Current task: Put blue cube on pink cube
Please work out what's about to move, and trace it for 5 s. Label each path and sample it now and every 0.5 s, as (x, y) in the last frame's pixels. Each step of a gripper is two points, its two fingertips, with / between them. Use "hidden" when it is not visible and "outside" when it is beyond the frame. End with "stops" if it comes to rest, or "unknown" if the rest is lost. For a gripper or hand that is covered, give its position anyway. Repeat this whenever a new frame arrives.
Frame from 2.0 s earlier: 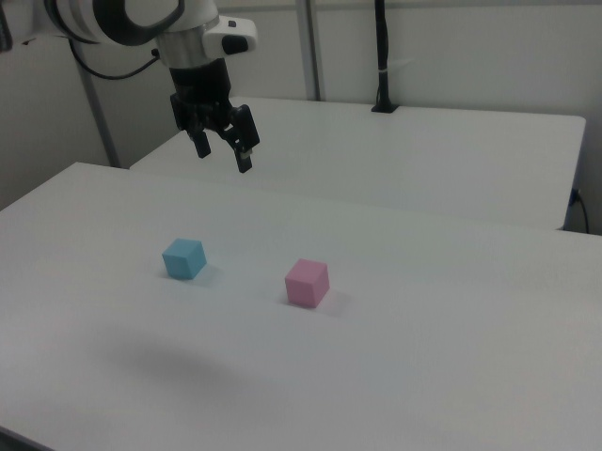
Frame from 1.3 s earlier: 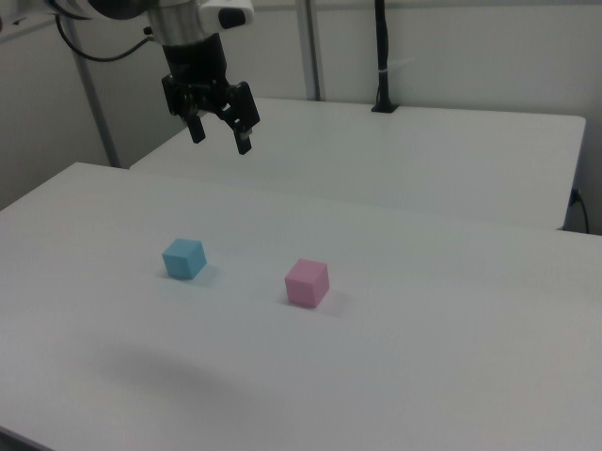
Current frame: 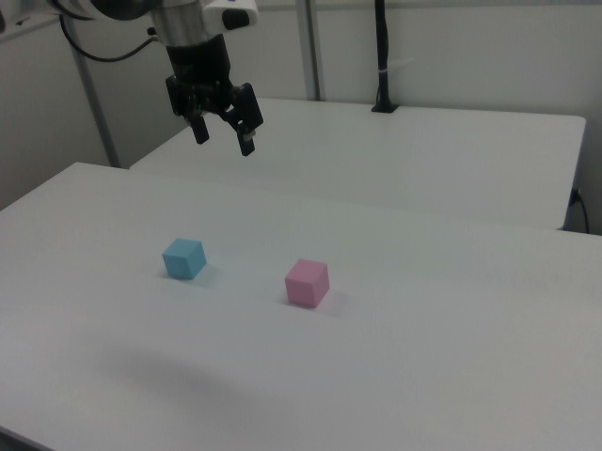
gripper: (248, 153)/(206, 142) (247, 152)/(206, 142) (245, 156)/(204, 146) (243, 158)/(201, 148) (234, 158)/(192, 149) (224, 160)/(181, 153) (212, 173)/(174, 163) (199, 195)/(164, 185) (195, 219)/(162, 212) (200, 242)/(169, 238) (197, 254)/(167, 251)

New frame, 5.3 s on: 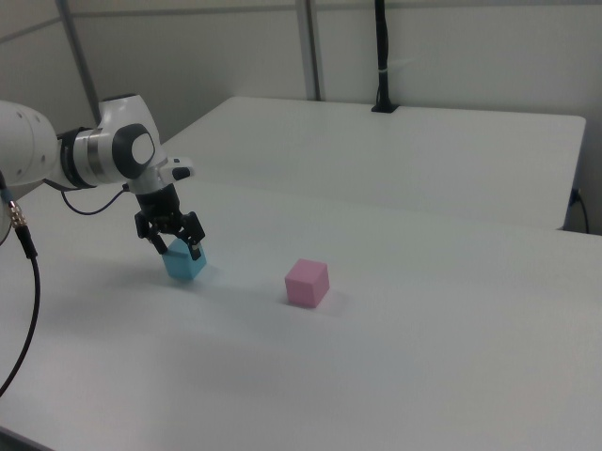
blue cube: (184, 259) (184, 259) (184, 259) (185, 259) (186, 257) (195, 242) (219, 205) (238, 197) (255, 202) (272, 206) (291, 225)
gripper: (197, 258)/(166, 255) (197, 258)/(166, 255) (194, 251)/(163, 248) (194, 253)/(163, 250) (192, 263)/(170, 261) (191, 248)/(173, 245) (219, 210)/(202, 206) (235, 188)/(214, 183) (253, 197)/(230, 192) (280, 211)/(255, 207) (300, 232)/(276, 227)

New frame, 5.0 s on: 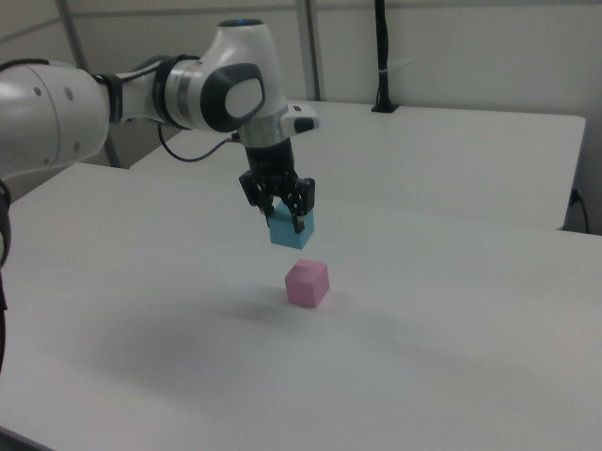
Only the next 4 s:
blue cube: (291, 225) (302, 237) (304, 247) (305, 254) (303, 256) stops
gripper: (300, 231)/(276, 227) (311, 243)/(286, 240) (316, 253)/(293, 249) (311, 260)/(288, 256) (315, 260)/(279, 254) (308, 237)/(273, 230) (257, 171)/(227, 158) (209, 157)/(177, 145) (219, 159)/(182, 150)

